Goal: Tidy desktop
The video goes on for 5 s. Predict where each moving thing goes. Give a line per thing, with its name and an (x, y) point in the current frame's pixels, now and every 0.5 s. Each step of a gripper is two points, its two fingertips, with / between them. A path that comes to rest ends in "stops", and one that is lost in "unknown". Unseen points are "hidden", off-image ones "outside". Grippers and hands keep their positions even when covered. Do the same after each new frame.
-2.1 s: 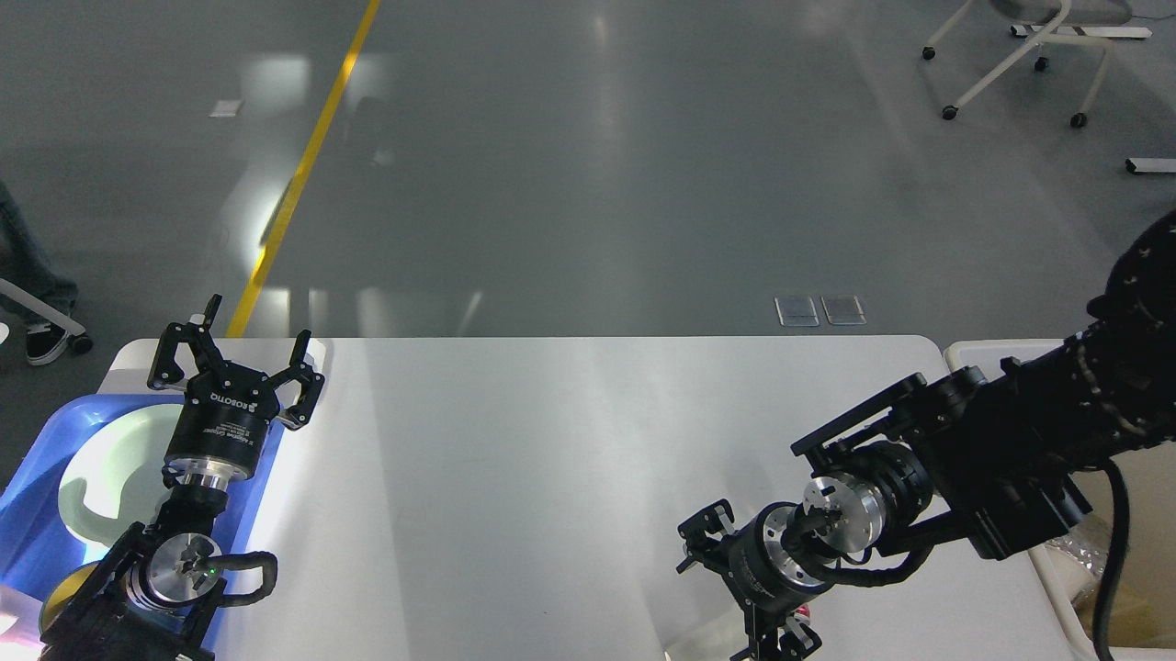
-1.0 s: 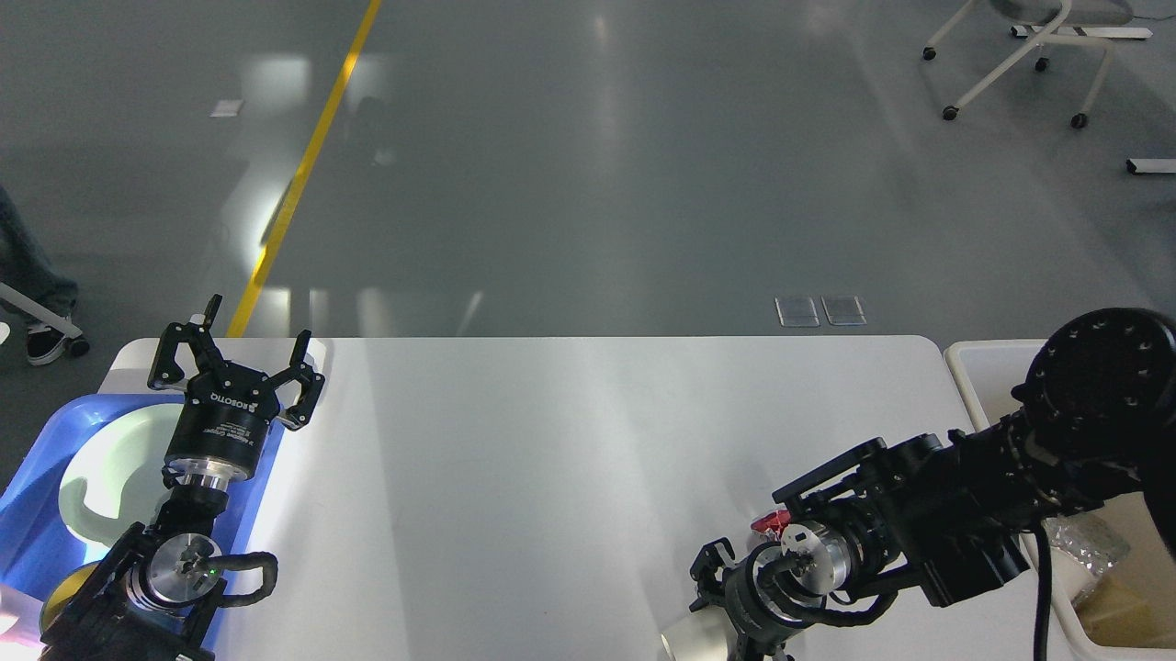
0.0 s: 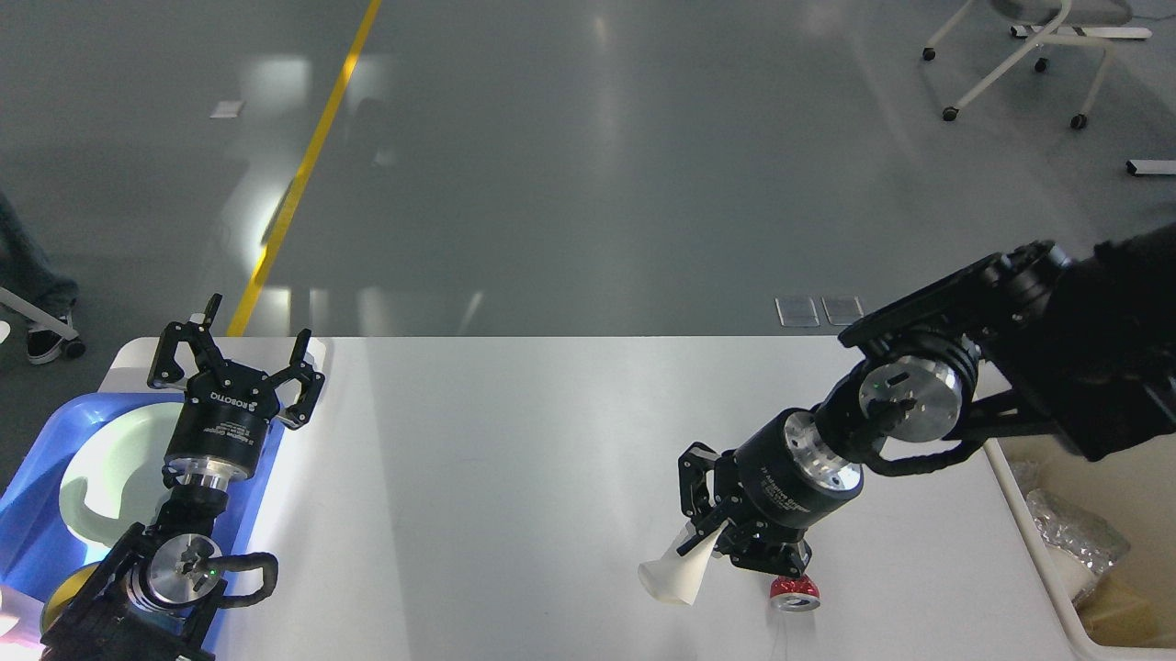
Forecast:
white paper cup: (682, 566) (780, 496) (906, 437) (1052, 420) (1125, 470) hidden hidden hidden hidden hidden hidden
robot's right gripper: (675, 560)/(675, 560) (775, 467)/(775, 467) (872, 402)/(872, 402) (1115, 394)/(1115, 394) (1131, 466)/(1131, 466) (1113, 503)/(1134, 518) (1105, 480)/outside (1096, 431)/(1173, 478) (986, 368)/(1078, 382) (912, 361)/(1023, 359) (856, 394)/(967, 386)

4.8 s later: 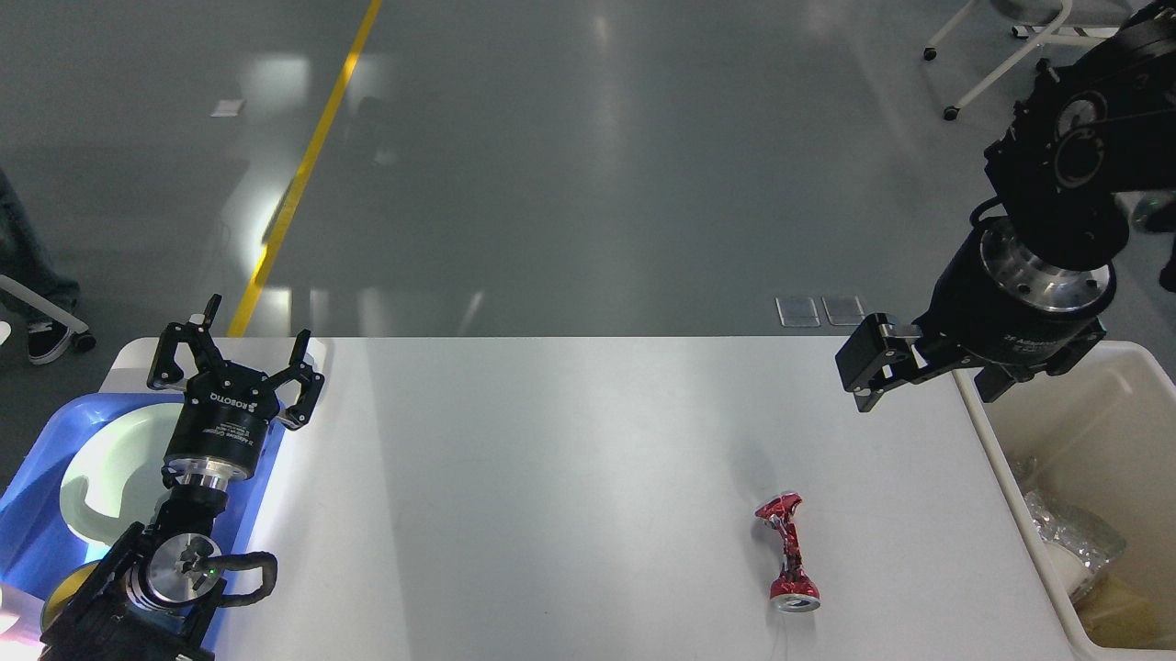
crushed red can: (786, 553) (786, 553) (786, 553) (786, 553) (787, 553) (792, 551) (812, 538) (843, 461) (890, 423) (994, 416) (1118, 454)
robot's right gripper: (862, 396)/(974, 387) (824, 446)/(926, 439) (790, 512)/(871, 510) (764, 543)/(837, 544) (771, 542)/(809, 544) (792, 551)/(792, 551) (803, 541)/(803, 541) (829, 452)/(829, 452) (855, 420)/(855, 420) (1005, 395)/(1005, 395) (1144, 455)/(1144, 455)

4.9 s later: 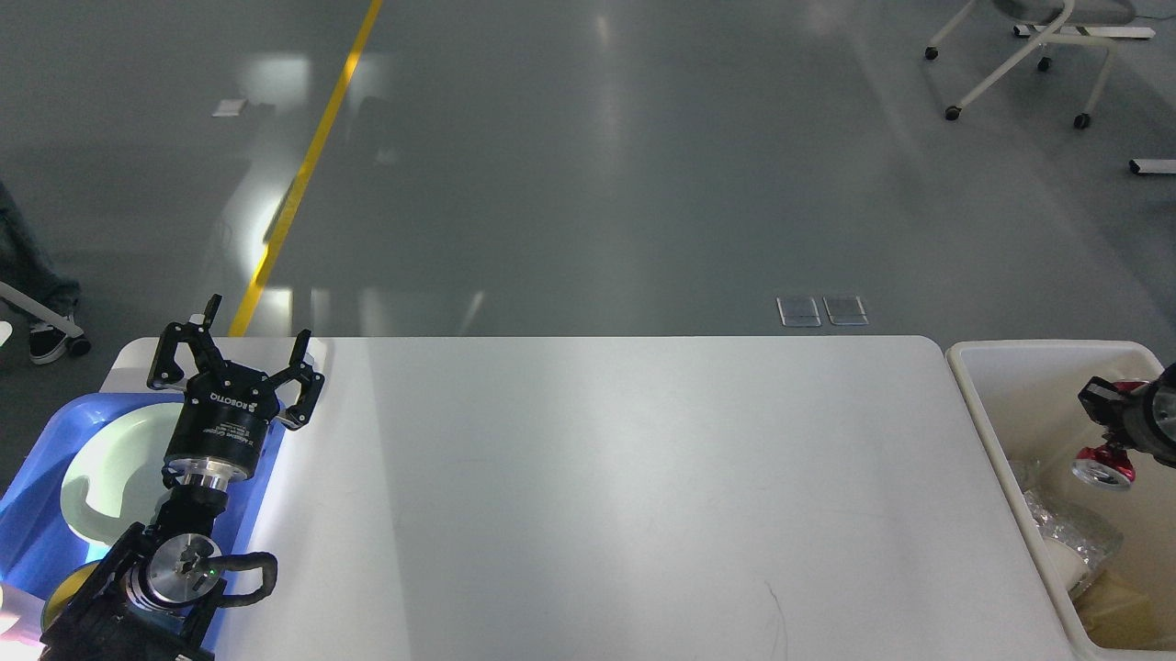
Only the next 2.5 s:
crushed red can: (1112, 441) (1139, 499) (1121, 510) (1093, 506) (1056, 493) (1022, 481)
robot's right gripper: (1114, 429)/(1114, 429) (1137, 505)/(1137, 505) (1096, 500)/(1170, 554) (1107, 490)/outside (1127, 415)/outside (1034, 287)/(997, 352)

